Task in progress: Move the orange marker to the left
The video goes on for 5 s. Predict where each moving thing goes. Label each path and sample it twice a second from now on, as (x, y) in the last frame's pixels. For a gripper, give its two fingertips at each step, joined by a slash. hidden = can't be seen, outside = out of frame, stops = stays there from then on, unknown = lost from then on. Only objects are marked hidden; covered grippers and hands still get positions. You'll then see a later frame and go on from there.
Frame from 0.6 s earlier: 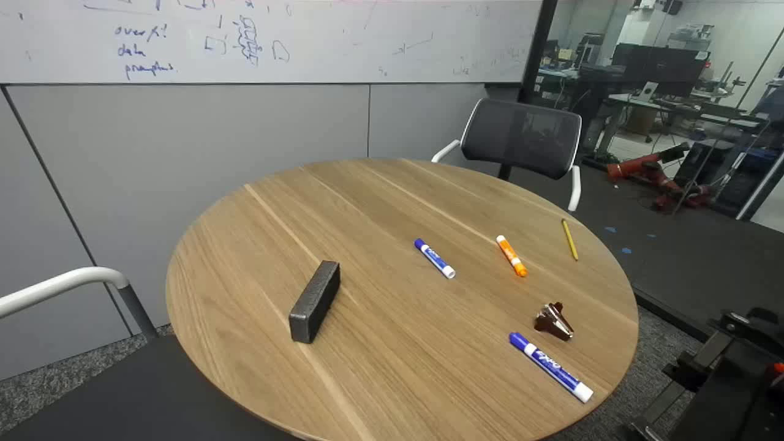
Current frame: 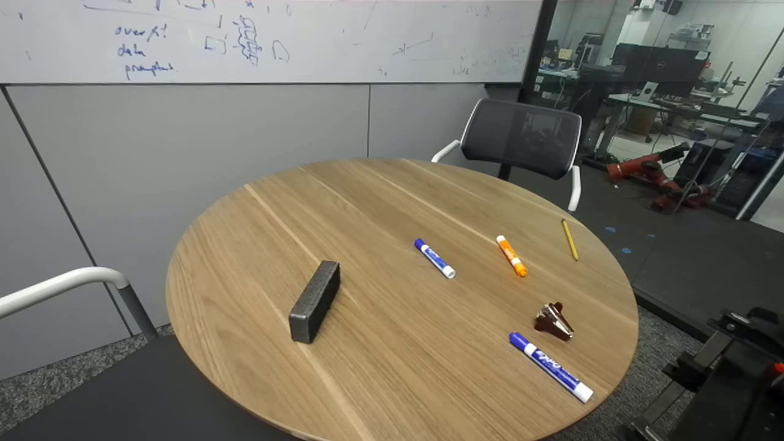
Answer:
gripper: outside outside outside outside (749, 89)/(699, 81) (638, 138)/(590, 135) (586, 182)/(541, 182) (556, 222)/(513, 226) (551, 239)/(510, 244) (540, 244)/(503, 250) (523, 255)/(509, 257)

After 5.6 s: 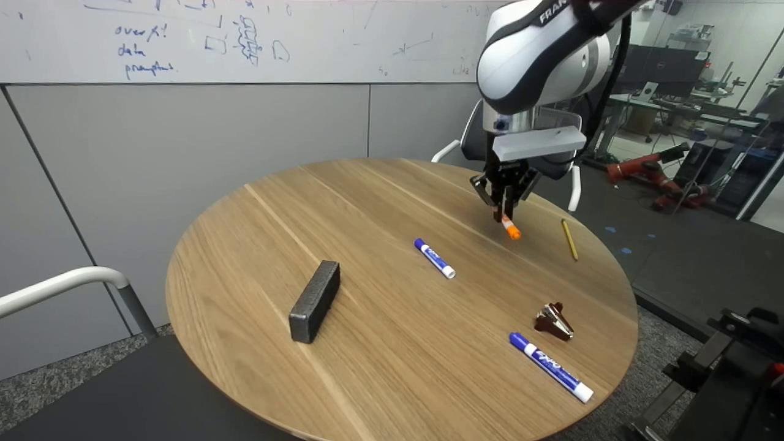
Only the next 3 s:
orange marker: (505, 219) (496, 242) (482, 315) (454, 397) (423, 358) (422, 347) (432, 342)
gripper: (508, 217)/(500, 219) (491, 209)/(483, 212) (497, 307)/(488, 313) (445, 398)/(432, 408) (428, 344)/(416, 349) (437, 332)/(409, 344) (467, 306)/(412, 328)

